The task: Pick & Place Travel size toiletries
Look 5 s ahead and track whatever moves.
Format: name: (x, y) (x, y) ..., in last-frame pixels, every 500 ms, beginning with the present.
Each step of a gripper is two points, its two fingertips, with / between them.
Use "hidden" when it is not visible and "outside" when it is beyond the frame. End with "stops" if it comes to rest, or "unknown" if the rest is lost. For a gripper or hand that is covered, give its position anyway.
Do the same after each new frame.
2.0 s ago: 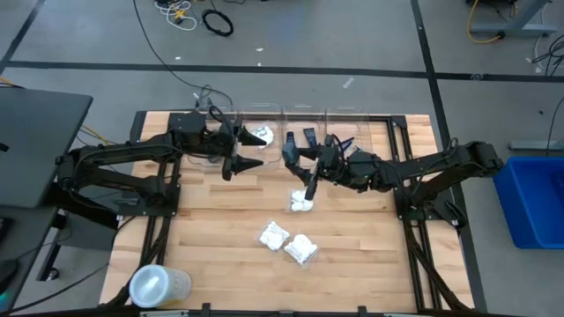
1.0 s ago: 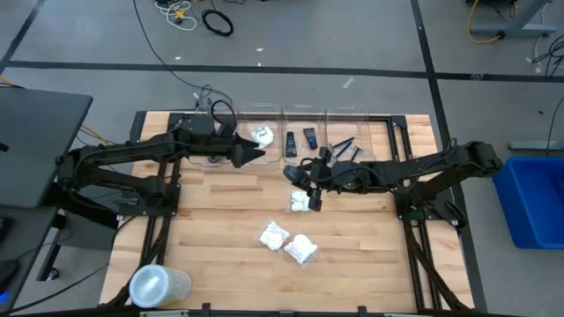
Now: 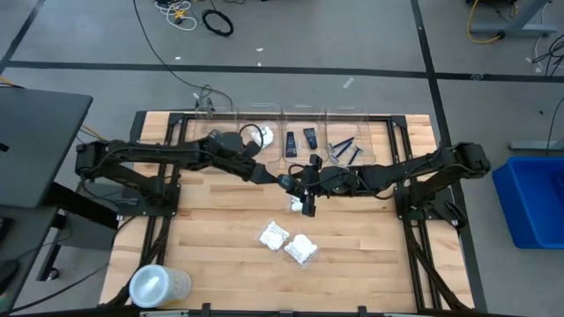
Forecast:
robot's left gripper: (271, 178)/(278, 181) (277, 184)/(285, 185) (276, 184)/(286, 187) (284, 185)/(295, 188) (285, 184)/(296, 186) (286, 184)/(294, 185) (287, 183)/(294, 185) (287, 183)/(294, 185) (287, 183)/(294, 185) (286, 181)/(293, 183) (282, 173)/(289, 175)
robot's right gripper: (287, 191)/(289, 177) (288, 193)/(290, 180) (289, 192)/(291, 178) (289, 193)/(291, 179) (289, 192)/(291, 179) (289, 192)/(291, 178) (289, 192)/(291, 178) (289, 193)/(291, 177) (289, 193)/(293, 175) (295, 189)/(299, 171) (298, 183)/(300, 172)

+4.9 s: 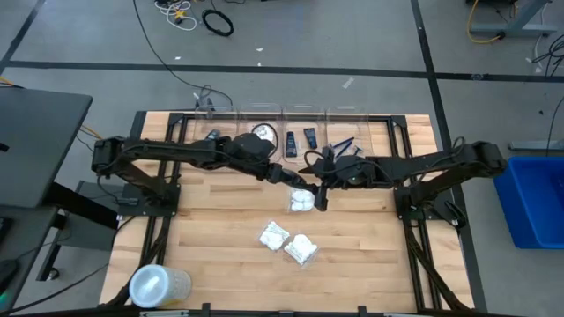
gray deodorant stick: (290, 178) (278, 164) (263, 150) (248, 138) (235, 132) (222, 126) (217, 122) (218, 129) (219, 136) stops
robot's left gripper: (285, 177)/(291, 179) (272, 162)/(278, 165) (254, 147)/(261, 151) (238, 136)/(246, 140) (227, 126)/(237, 131) (215, 119)/(225, 123) (209, 112)/(220, 116) (209, 121)/(219, 124) (211, 123)/(221, 126) (210, 128)/(220, 132) (210, 128)/(222, 133)
robot's right gripper: (297, 184)/(299, 172) (299, 178)/(300, 172) (299, 177)/(300, 171) (299, 176)/(300, 171) (300, 172)/(301, 168) (298, 165)/(298, 165) (299, 159)/(299, 158) stops

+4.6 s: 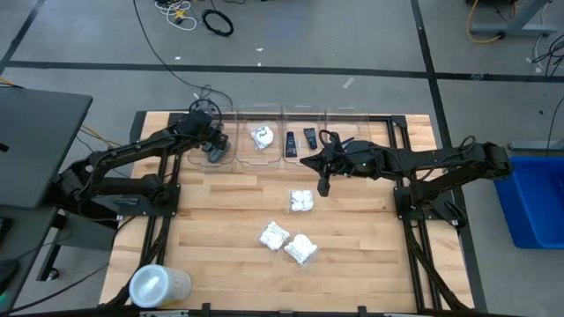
robot's left gripper: (210, 127)/(220, 132) (210, 128)/(222, 133) (213, 131)/(225, 136) (226, 138)/(234, 142) (249, 152)/(253, 156) (255, 177)/(256, 182) (256, 191)/(256, 195) (258, 200)/(258, 202) (258, 198)/(258, 199) (258, 194)/(258, 194) (250, 174)/(250, 175)
robot's right gripper: (301, 161)/(301, 161) (301, 161)/(301, 161) (301, 161)/(301, 161) (301, 161)/(301, 161) (301, 161)/(301, 161) (301, 161)/(301, 161) (301, 161)/(301, 161) (300, 167)/(300, 167) (302, 175)/(302, 175) (297, 185)/(297, 185) (295, 198)/(294, 193)

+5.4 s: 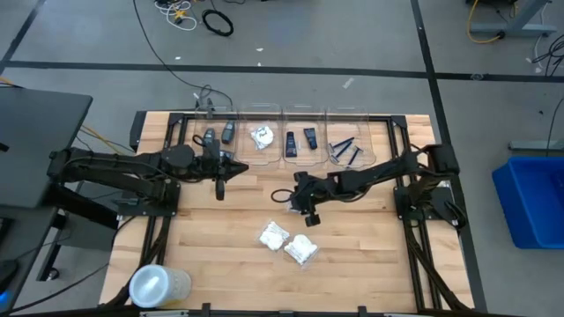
bag of cotton balls: (301, 201) hidden (301, 201) (301, 201) (301, 201) (300, 200) (296, 199) (291, 196) (285, 181) (281, 170) (280, 158)
robot's right gripper: (292, 208)/(290, 200) (292, 215)/(288, 204) (293, 215)/(290, 207) (292, 214)/(291, 210) (294, 213)/(294, 212) (291, 211)/(291, 211) (283, 203)/(283, 203) (277, 191)/(277, 191) (273, 177)/(273, 177) (271, 161)/(271, 161) (272, 146)/(272, 146)

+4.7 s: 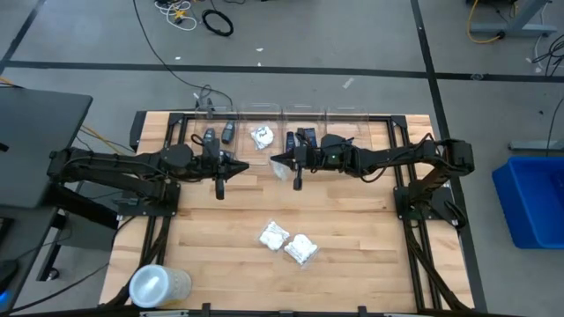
bag of cotton balls: (280, 167) (279, 151) (281, 141) (279, 134) (267, 128) (263, 133) (263, 141) (263, 143) (261, 150) (259, 154) (259, 155)
robot's right gripper: (271, 158)/(271, 158) (273, 141)/(273, 141) (275, 130)/(275, 130) (273, 123)/(273, 123) (258, 113)/(258, 113) (257, 122)/(257, 122) (256, 131)/(256, 131) (257, 133)/(257, 133) (257, 134)/(258, 132) (256, 134)/(259, 127) (253, 143)/(254, 136)

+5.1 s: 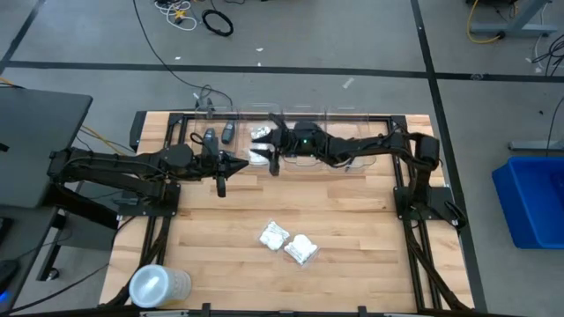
robot's right gripper: (251, 149)/(252, 141) (258, 179)/(258, 171) (269, 186)/(268, 177) (279, 203)/(278, 195) (290, 216)/(289, 209) (300, 225)/(298, 218) (298, 230)/(295, 223) stops

